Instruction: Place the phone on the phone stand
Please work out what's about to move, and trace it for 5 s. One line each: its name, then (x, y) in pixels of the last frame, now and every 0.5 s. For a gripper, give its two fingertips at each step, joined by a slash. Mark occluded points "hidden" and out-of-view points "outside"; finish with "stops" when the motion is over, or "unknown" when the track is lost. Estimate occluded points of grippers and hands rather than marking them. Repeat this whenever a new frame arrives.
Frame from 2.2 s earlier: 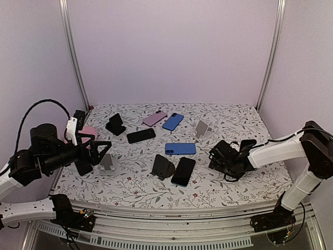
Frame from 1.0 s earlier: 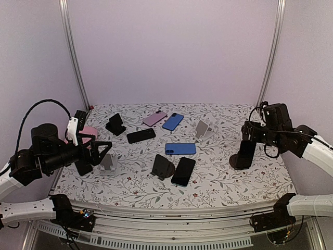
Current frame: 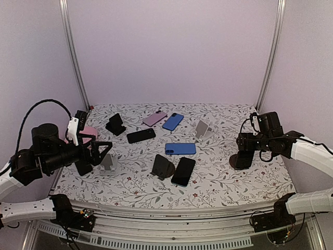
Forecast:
robot's right gripper: (238, 140)/(256, 140) (240, 141)/(254, 141) (240, 140)/(254, 140) (240, 141)/(253, 142) (239, 141)/(253, 141) (239, 142)/(253, 142) (239, 142)/(254, 142) (238, 142)/(255, 142) (238, 141)/(258, 142) (242, 136)/(262, 138) (245, 130)/(265, 133)

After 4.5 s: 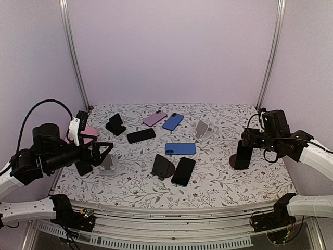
robot's left gripper: (98, 139)/(113, 145) (98, 139)/(113, 145) (98, 139)/(113, 145) (98, 139)/(113, 145) (100, 141)/(115, 147) (121, 151)/(136, 157) (135, 159)/(150, 165) (148, 161)/(164, 170) (154, 159)/(169, 169) (157, 159)/(169, 167) (151, 164)/(164, 170)
robot's right gripper: (243, 135)/(262, 137) (244, 130)/(264, 132) (226, 129)/(248, 129) (205, 134)/(228, 131) (200, 132)/(222, 130) (190, 136)/(211, 134) (182, 148)/(203, 148) (183, 149)/(204, 150) (183, 149)/(204, 151) (184, 153)/(205, 154) (185, 153)/(206, 154)

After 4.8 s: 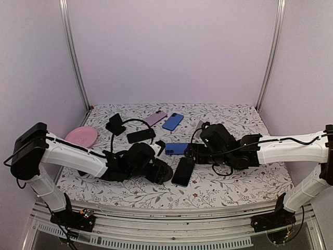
dark phone stand with round base: (161, 171) (160, 174) (158, 176) (158, 176) (158, 176) (158, 176) (158, 176) (159, 177) (160, 181) stops
robot's left gripper: (154, 163)/(167, 170) (149, 170)/(163, 174) (147, 170)/(165, 173) (145, 171)/(165, 175) (145, 169)/(164, 173) (140, 167)/(157, 170) (142, 168)/(154, 170) (151, 172)/(160, 175) (152, 176)/(162, 178) (141, 169)/(153, 170) (137, 166)/(150, 167)
robot's right gripper: (185, 153)/(206, 154) (182, 155)/(203, 156) (178, 159)/(199, 160) (177, 162)/(198, 162) (175, 162)/(196, 163) (175, 162)/(196, 165) (177, 160)/(197, 163) (181, 157)/(201, 161) (180, 157)/(200, 161) (177, 161)/(197, 162) (178, 163)/(196, 162)

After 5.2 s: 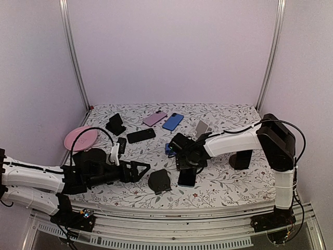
robot's left gripper: (136, 165)/(150, 166) (135, 159)/(149, 159) (135, 148)/(149, 146) (137, 140)/(151, 137) (135, 141)/(148, 137) (134, 141)/(147, 138) (133, 142)/(146, 139) (133, 145)/(146, 142) (133, 145)/(145, 143) (135, 147)/(146, 144) (137, 150)/(149, 146)
robot's right gripper: (182, 163)/(199, 161) (180, 166)/(198, 162) (181, 166)/(201, 162) (183, 169)/(204, 166) (183, 172)/(204, 170) (183, 172)/(204, 170) (182, 174)/(203, 172) (181, 174)/(202, 171) (178, 172)/(197, 169) (177, 169)/(194, 166) (179, 168)/(194, 166)

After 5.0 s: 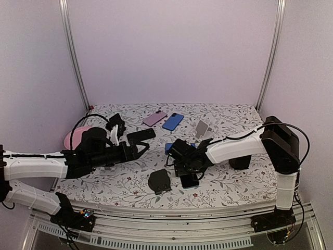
black phone with teal edge: (187, 173) (183, 168) (178, 163) (174, 158) (171, 151) (162, 144) (135, 137) (125, 135) (125, 137) (126, 138) (128, 139)
dark phone stand with round base: (160, 182) (160, 182) (160, 182) (160, 182) (160, 182) (160, 182) (160, 182) (160, 182) (160, 182) (162, 181) (176, 177)
robot's left gripper: (137, 149)/(148, 145) (148, 149)/(159, 145) (159, 149)/(167, 145) (166, 148)/(169, 146) (169, 144)/(169, 144) (156, 131)/(157, 131) (117, 121)/(118, 121) (115, 125)/(115, 125) (114, 126)/(115, 125) (115, 126)/(116, 126) (117, 127)/(118, 127)
robot's right gripper: (179, 168)/(194, 166) (175, 155)/(191, 152) (166, 155)/(181, 150) (165, 156)/(180, 150) (163, 155)/(182, 148) (165, 149)/(185, 143) (155, 172)/(176, 164) (148, 176)/(168, 169) (150, 179)/(169, 172) (153, 177)/(168, 172) (165, 174)/(181, 170)

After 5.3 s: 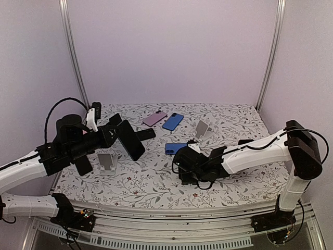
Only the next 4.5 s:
black phone with teal edge: (130, 140) (136, 143) (141, 146) (143, 147) (145, 147) (148, 147) (163, 147) (194, 145) (204, 151) (210, 157)
dark phone stand with round base: (188, 173) (200, 168) (205, 167) (208, 166) stops
robot's left gripper: (120, 128)/(121, 128) (128, 131)/(129, 131) (133, 134)/(134, 134) (135, 135)/(135, 135) (139, 135)/(139, 135) (141, 133)/(142, 134) (158, 133)/(159, 133) (193, 130)/(193, 131) (206, 141)/(206, 141) (211, 141)/(211, 142)
robot's right gripper: (182, 168)/(197, 167) (196, 162)/(211, 162) (199, 163)/(214, 161) (202, 162)/(217, 159) (199, 162)/(213, 157) (197, 162)/(215, 154) (199, 149)/(218, 143) (202, 144)/(221, 141) (216, 136)/(235, 137) (217, 138)/(237, 138)

